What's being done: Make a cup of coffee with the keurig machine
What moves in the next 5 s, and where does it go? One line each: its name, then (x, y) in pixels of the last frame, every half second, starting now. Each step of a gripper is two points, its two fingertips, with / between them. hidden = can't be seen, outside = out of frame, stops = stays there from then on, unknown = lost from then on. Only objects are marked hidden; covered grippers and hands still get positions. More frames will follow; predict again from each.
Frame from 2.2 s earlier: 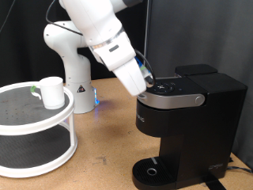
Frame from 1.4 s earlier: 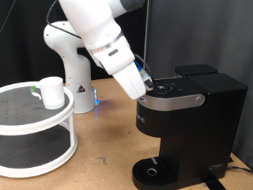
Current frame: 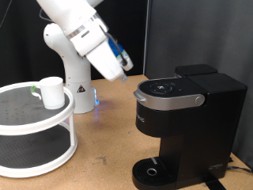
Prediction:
white robot gripper: (125, 80)/(124, 78) (102, 74)/(101, 72) (93, 70)/(93, 69) (76, 53)/(77, 51) (60, 50)/(61, 49) (45, 48)/(45, 46) (36, 53)/(37, 50) (25, 58)/(28, 54) (26, 71)/(31, 66) (25, 81)/(33, 73) (29, 88)/(37, 79)

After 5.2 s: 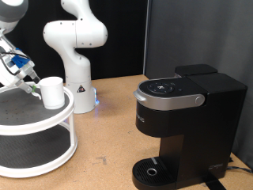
white mug with green-taped handle: (51, 93) (51, 93) (51, 93) (49, 90) (47, 75) (50, 66) (56, 66) (73, 72) (92, 83) (95, 87) (106, 106)
white robot gripper: (30, 91)/(39, 82) (33, 94)/(39, 85) (36, 95)/(39, 89) (35, 92)/(36, 89) (33, 77)/(34, 74) (36, 68)/(37, 66) (42, 68)/(43, 65) (56, 72)/(57, 69) (74, 81)/(78, 78) (78, 86)/(81, 82) (90, 103)/(94, 99)

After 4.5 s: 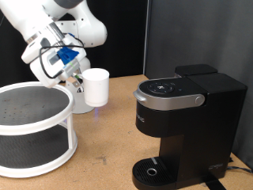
white mug with green-taped handle: (95, 87) (106, 106) (109, 121) (111, 133) (120, 138) (134, 145) (144, 147) (149, 150) (149, 154) (149, 159) (150, 160)
white robot gripper: (78, 86)/(81, 82) (90, 103)/(94, 99) (93, 118)/(97, 114) (95, 130)/(99, 126) (105, 135)/(108, 132) (118, 142)/(122, 138) (129, 144)/(132, 141) (134, 146)/(137, 142) (133, 151)/(137, 147) (132, 152)/(138, 146) (123, 155)/(131, 142)

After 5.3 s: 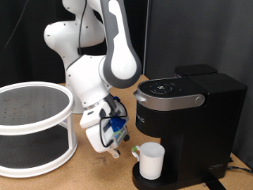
white robot gripper: (117, 156)/(127, 139) (107, 149)/(117, 132) (110, 139)/(119, 122) (113, 119)/(122, 103) (120, 99)/(126, 85) (123, 74)/(128, 62) (125, 55)/(130, 46) (132, 51)/(134, 43) (142, 49)/(139, 45) (154, 47)/(147, 46) (171, 48)/(159, 47)

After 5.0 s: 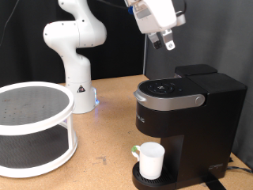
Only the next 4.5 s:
white robot gripper: (171, 48)/(159, 47) (173, 55)/(158, 50) (170, 63)/(154, 57) (168, 74)/(157, 68) (167, 82)/(162, 80) (165, 85)/(161, 83) (164, 87)/(161, 85) (163, 88)/(160, 86) (163, 89)/(159, 87) (161, 89)/(158, 87)

